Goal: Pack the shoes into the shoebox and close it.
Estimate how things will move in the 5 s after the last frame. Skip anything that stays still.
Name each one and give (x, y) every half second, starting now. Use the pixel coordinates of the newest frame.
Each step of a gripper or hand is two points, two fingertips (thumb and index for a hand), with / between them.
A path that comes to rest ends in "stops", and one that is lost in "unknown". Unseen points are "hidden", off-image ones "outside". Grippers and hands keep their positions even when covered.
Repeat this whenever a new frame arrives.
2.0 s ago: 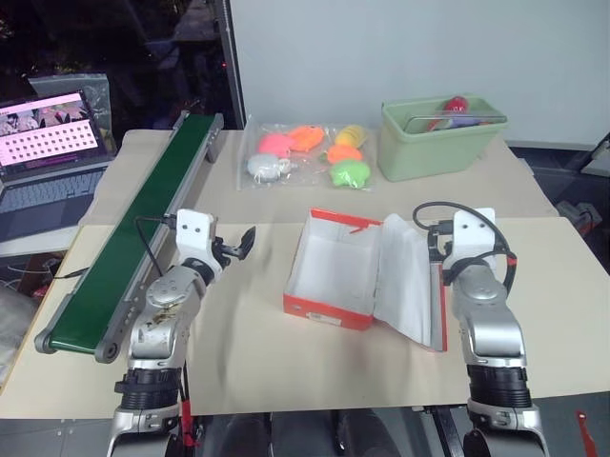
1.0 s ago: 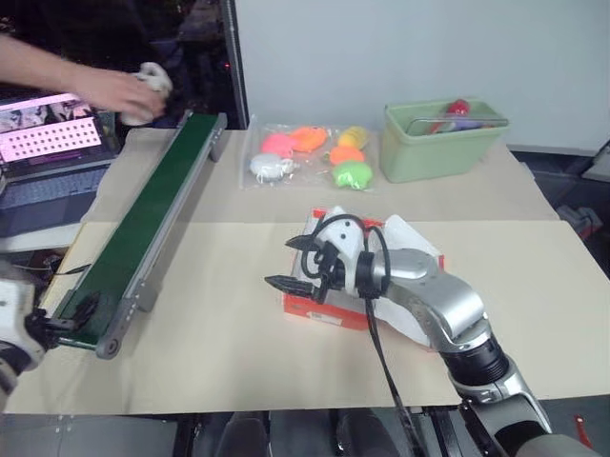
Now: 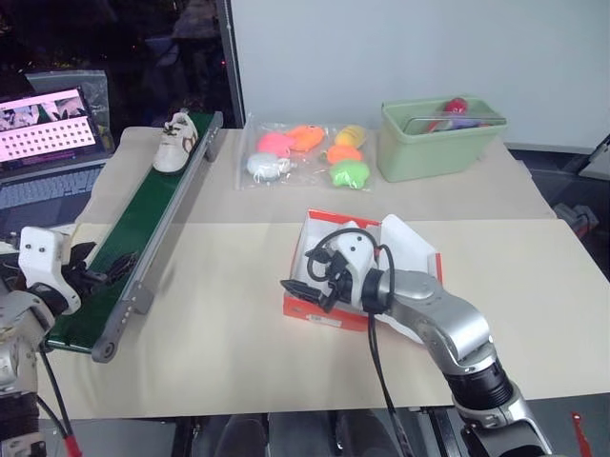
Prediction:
white and brown shoe: (175, 144) (158, 171) (140, 205) (131, 234) (134, 226) (143, 203) (266, 161) (304, 169) (308, 169) (313, 169) (317, 166)
left gripper: (136, 254)/(96, 243) (146, 229)/(103, 217) (143, 227)/(99, 216) (139, 254)/(109, 241) (142, 242)/(117, 232) (149, 219)/(126, 211) (261, 183)/(245, 178) (298, 190)/(280, 188) (304, 190)/(285, 188) (309, 190)/(290, 188) (313, 193)/(293, 188)
right gripper: (280, 282)/(305, 253) (280, 280)/(306, 252) (276, 266)/(304, 241) (280, 261)/(309, 237) (282, 254)/(311, 231) (282, 249)/(312, 228) (303, 191)/(318, 194) (315, 171)/(326, 171) (317, 172)/(327, 171) (319, 172)/(329, 170) (322, 170)/(332, 167)

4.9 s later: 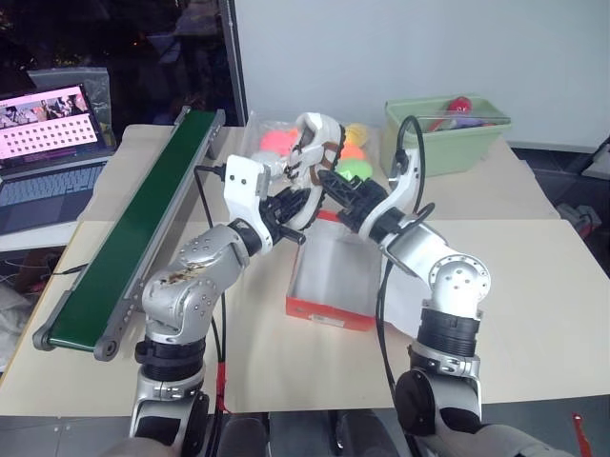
white and brown shoe: (314, 169) (332, 154) (374, 214) (359, 260) (366, 264) (372, 268) (370, 270) stops
white and brown shoe: hidden hidden hidden hidden hidden hidden hidden (107, 96) (200, 108) (186, 135) (171, 161)
red shoebox: (337, 270) (337, 270) (337, 270) (337, 270) (352, 269) (362, 268) (366, 271) (370, 273) stops
hinged shoebox lid: (413, 284) (413, 284) (413, 284) (415, 283) (428, 284) (440, 283) (443, 281) stops
left gripper: (310, 190)/(291, 188) (326, 204)/(303, 188) (314, 250)/(295, 228) (322, 255)/(304, 230) (321, 253)/(302, 228) (320, 250)/(302, 226) (277, 227)/(253, 209) (234, 203)/(203, 192) (173, 226)/(130, 232) (153, 246)/(110, 235) (148, 251)/(106, 240)
right gripper: (318, 172)/(328, 169) (337, 159)/(349, 157) (381, 211)/(389, 204) (365, 253)/(373, 246) (372, 259)/(380, 247) (377, 266)/(384, 245) (353, 228)/(371, 208) (328, 189)/(358, 172) (296, 242)/(325, 218) (287, 264)/(309, 232) (287, 269)/(308, 236)
human hand on the left: outside outside outside outside outside outside outside (83, 102)/(96, 87) (151, 122)/(163, 108) (19, 196)/(32, 183) outside

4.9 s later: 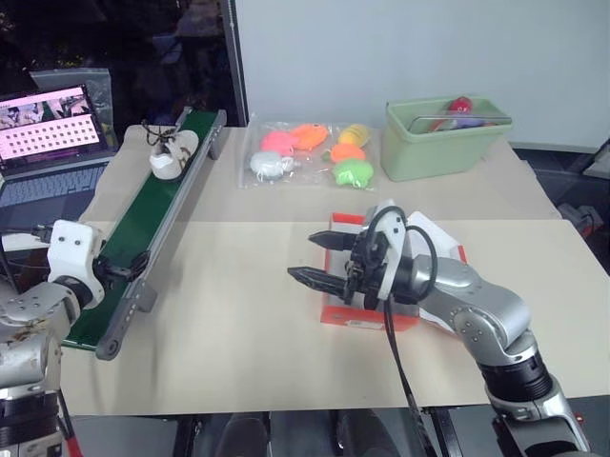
white and brown shoe: (173, 155) (159, 184) (144, 214) (138, 233) (242, 203) (291, 184) (291, 178) (286, 176) (299, 176) (321, 177) (350, 180)
left gripper: (149, 251)/(106, 241) (147, 250)/(107, 239) (145, 249)/(109, 236) (149, 244)/(118, 231) (253, 218)/(222, 206) (304, 201)/(271, 191) (304, 194)/(271, 187) (299, 192)/(267, 185) (306, 196)/(276, 187) (321, 205)/(292, 191) (311, 220)/(278, 201)
right gripper: (287, 270)/(308, 237) (288, 261)/(311, 230) (289, 252)/(313, 223) (290, 244)/(315, 217) (302, 188)/(317, 195) (301, 170)/(311, 186) (297, 178)/(307, 190) (299, 184)/(311, 197) (298, 182)/(311, 195) (292, 178)/(306, 186) (316, 180)/(330, 183)

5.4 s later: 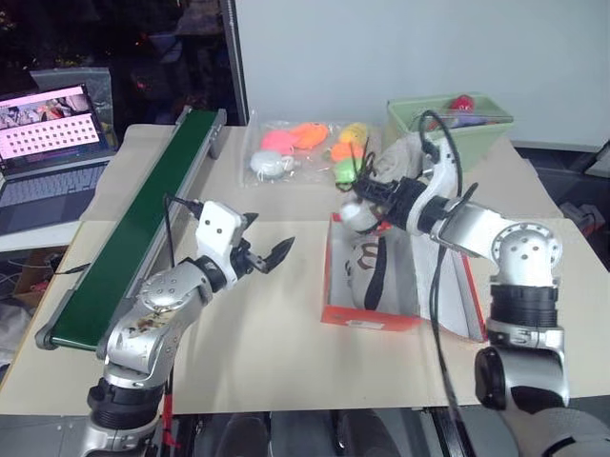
white and brown shoe: (367, 273) (368, 274) (389, 278) (409, 284) (395, 285) (397, 284) (399, 283) (397, 283) stops
white and brown shoe: (383, 183) (363, 239) (370, 273) (386, 284) (367, 282) (364, 270) (360, 258) (359, 277) (360, 285) stops
red shoebox: (371, 273) (371, 274) (387, 278) (399, 284) (383, 285) stops
hinged shoebox lid: (446, 278) (447, 279) (463, 278) (476, 281) (461, 288) (461, 288) (461, 288) (461, 288) (461, 288) (463, 289) (466, 291)
left gripper: (295, 237)/(258, 214) (302, 239)/(267, 214) (302, 237)/(266, 212) (302, 234)/(266, 210) (304, 232)/(268, 209) (305, 229)/(269, 206) (306, 227)/(270, 203) (304, 226)/(267, 202) (305, 228)/(268, 203) (306, 229)/(270, 203) (309, 233)/(274, 204)
right gripper: (353, 185)/(364, 181) (338, 249)/(348, 241) (350, 288)/(358, 275) (367, 300)/(375, 286) (347, 297)/(356, 283) (344, 288)/(354, 276) (341, 279)/(351, 268) (341, 290)/(351, 281) (347, 299)/(356, 292) (365, 291)/(374, 283) (387, 279)/(397, 273)

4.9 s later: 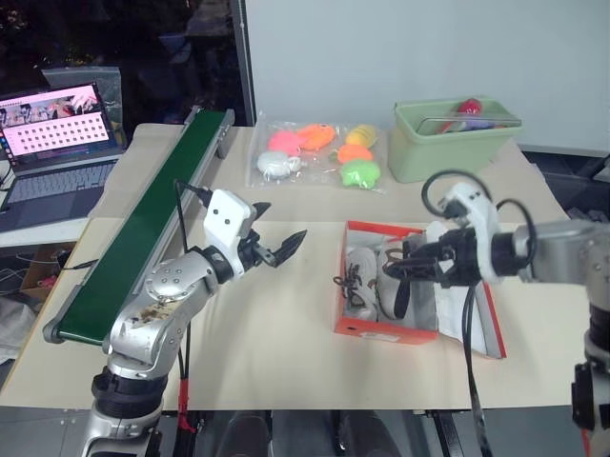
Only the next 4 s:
white and brown shoe: (394, 280) (394, 280) (392, 279) (390, 275) (377, 250) hidden hidden hidden hidden
white and brown shoe: (360, 285) (361, 285) (359, 284) (362, 283) (348, 267) hidden hidden hidden hidden
red shoebox: (386, 283) (387, 283) (385, 282) (385, 281) (371, 263) (355, 253) (351, 256) stops
hinged shoebox lid: (464, 290) (465, 291) (461, 289) (455, 277) (444, 211) (389, 211) (354, 241) (353, 248) (353, 252)
left gripper: (307, 230)/(271, 203) (315, 271)/(289, 235) (323, 298)/(303, 257) (326, 299)/(306, 258) (327, 296)/(306, 255) (326, 296)/(306, 256) (319, 295)/(298, 256) (310, 290)/(287, 254) (305, 287)/(279, 251)
right gripper: (383, 269)/(393, 263) (428, 332)/(438, 328) (445, 366)/(454, 363) (450, 341)/(457, 337) (437, 271)/(444, 267) (393, 295)/(400, 292) (360, 311)/(367, 307) (341, 273)/(347, 269) (329, 250)/(335, 246)

